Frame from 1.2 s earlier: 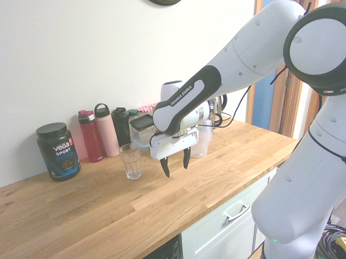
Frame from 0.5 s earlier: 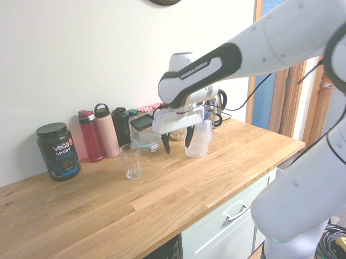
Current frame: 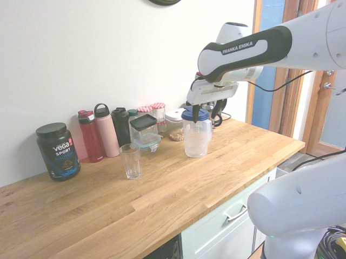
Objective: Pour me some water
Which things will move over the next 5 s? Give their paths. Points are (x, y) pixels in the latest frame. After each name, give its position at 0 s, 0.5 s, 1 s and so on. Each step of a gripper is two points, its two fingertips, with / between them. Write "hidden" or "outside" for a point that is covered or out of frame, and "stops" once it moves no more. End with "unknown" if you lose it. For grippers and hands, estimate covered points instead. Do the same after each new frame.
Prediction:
clear pitcher with blue lid: (196, 133) (196, 133) (196, 133) (196, 133) (196, 133) (195, 126) (186, 126) (169, 133) (161, 131) (160, 132) (160, 135)
robot gripper: (195, 122)/(212, 118) (201, 129)/(217, 124) (204, 132)/(218, 127) (201, 132)/(214, 126) (203, 131)/(210, 128) (206, 123)/(209, 121) (197, 118)/(200, 116) (179, 121)/(181, 118) (166, 118)/(169, 115) (161, 118)/(163, 115) (159, 122)/(161, 118)

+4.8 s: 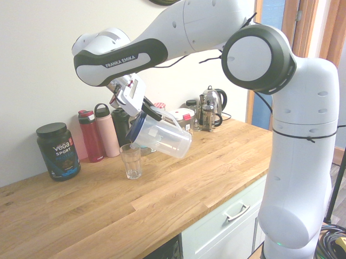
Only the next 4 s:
clear pitcher with blue lid: (161, 134) (160, 137) (160, 134) (161, 125) (163, 115) (184, 120) (194, 125) (196, 132) (197, 134)
robot gripper: (159, 120)/(162, 117) (158, 123)/(160, 120) (159, 121)/(161, 118) (164, 112)/(167, 109) (169, 103)/(172, 100) (193, 113)/(196, 110) (201, 125)/(204, 122) (202, 130)/(205, 128) (203, 133)/(206, 131)

